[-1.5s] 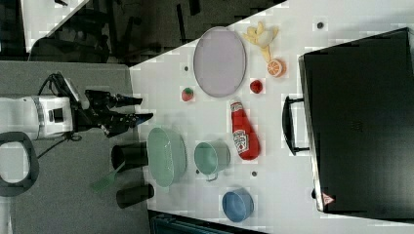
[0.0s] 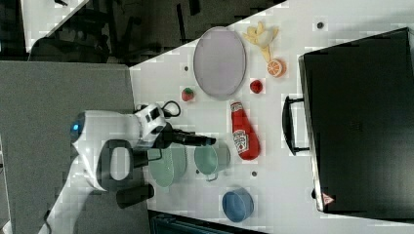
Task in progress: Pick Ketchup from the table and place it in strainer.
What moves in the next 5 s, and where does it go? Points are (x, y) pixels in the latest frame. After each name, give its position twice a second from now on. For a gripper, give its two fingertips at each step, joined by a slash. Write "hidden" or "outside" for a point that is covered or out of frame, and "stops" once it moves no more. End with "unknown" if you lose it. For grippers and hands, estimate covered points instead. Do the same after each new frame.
red ketchup bottle: (244, 132) (244, 132) (241, 130) (237, 126) (232, 123) (207, 127) (172, 135) (140, 142) (136, 144) (148, 151) (156, 155)
black robot gripper: (196, 134)/(215, 141) (218, 128)/(228, 129) (226, 130)/(236, 131) (230, 131)/(239, 132) (234, 132)/(243, 133) (211, 138)/(220, 139) (176, 146)/(185, 147) (145, 153)/(153, 154) (139, 154)/(147, 156) (149, 161)/(156, 162) (143, 159)/(150, 162)

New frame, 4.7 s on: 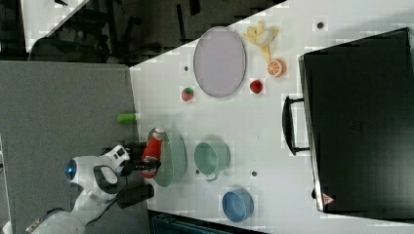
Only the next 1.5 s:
red ketchup bottle: (153, 154) (158, 156) (164, 157) (167, 158)
black robot gripper: (153, 164)/(160, 165) (134, 155)/(142, 161) (115, 146)/(124, 156) (104, 142)/(114, 154)

